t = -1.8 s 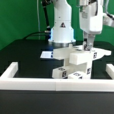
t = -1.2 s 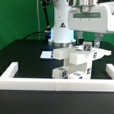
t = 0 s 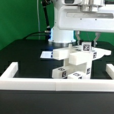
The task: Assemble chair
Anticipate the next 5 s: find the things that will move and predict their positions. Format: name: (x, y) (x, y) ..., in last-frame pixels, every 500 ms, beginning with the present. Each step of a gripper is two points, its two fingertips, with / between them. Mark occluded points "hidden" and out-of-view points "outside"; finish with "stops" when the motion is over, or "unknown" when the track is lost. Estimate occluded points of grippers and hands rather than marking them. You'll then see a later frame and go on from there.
white cube nut: (87, 47) (87, 47) (87, 47) (88, 47) (90, 47) (90, 47) (90, 48) (90, 48) (90, 48) (90, 48) (89, 48)
white toy chair: (80, 61) (80, 61) (80, 61) (81, 62) (82, 62) stops
gripper: (82, 45)/(92, 46) (83, 45)/(91, 46) (83, 45)/(91, 46) (85, 45)/(90, 46) (87, 45)/(90, 46) (89, 45)/(90, 46) (88, 44)/(94, 47) (83, 45)/(99, 47) (80, 45)/(99, 47) (80, 45)/(97, 47) (84, 46)/(93, 46)

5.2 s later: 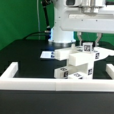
white cube nut: (88, 48) (88, 47) (88, 48) (87, 48) (87, 48) (87, 48) (87, 48) (86, 48) (85, 48) (84, 47) (84, 47)
gripper: (85, 46)/(93, 46) (86, 45)/(93, 47) (87, 45)/(92, 47) (83, 45)/(98, 47) (79, 45)/(98, 47) (77, 45)/(97, 47) (80, 46)/(91, 46) (81, 46)/(90, 46) (81, 45)/(90, 46) (81, 45)/(89, 46) (82, 45)/(88, 46)

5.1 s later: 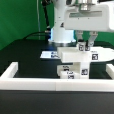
white toy chair: (84, 62) (84, 62) (84, 62) (84, 62) (84, 62) (85, 62) (85, 62) stops
gripper: (82, 45)/(88, 46) (80, 44)/(91, 46) (78, 44)/(98, 46) (76, 44)/(96, 46) (77, 45)/(93, 46) (81, 45)/(89, 46) (80, 45)/(89, 46) (81, 45)/(90, 46) (76, 41)/(95, 42) (75, 34)/(95, 34) (76, 33)/(95, 33)

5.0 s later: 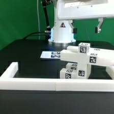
gripper: (76, 33)/(95, 33) (75, 33)/(92, 31) (79, 38)/(95, 37) (82, 44)/(98, 44) (81, 46)/(97, 46) (81, 47)/(97, 48) (84, 49)/(100, 50) (84, 49)/(100, 50) (83, 49)/(99, 50) (80, 49)/(95, 51) (78, 49)/(93, 51)

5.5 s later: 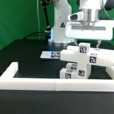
gripper: (80, 49)/(95, 50) (79, 50)/(93, 51) (78, 52)/(93, 54) (78, 54)/(92, 55) (78, 54)/(93, 56) (78, 55)/(92, 57) (79, 56)/(93, 58) (80, 57)/(94, 59) (84, 58)/(90, 59) (83, 58)/(90, 59) (76, 47)/(82, 47)

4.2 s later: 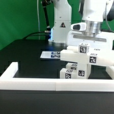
white cube nut: hidden hidden (78, 37) (79, 35) (82, 35) (84, 37) (86, 38) (87, 39) (88, 40) (88, 40) (89, 40)
gripper: (84, 58)/(90, 59) (80, 56)/(87, 57) (75, 37)/(82, 37) (75, 33)/(83, 33) (78, 33)/(87, 33) (80, 35)/(88, 35) (83, 36)/(91, 37) (83, 38)/(91, 38) (83, 38)/(91, 39) (84, 38)/(92, 39) (84, 38)/(92, 39)

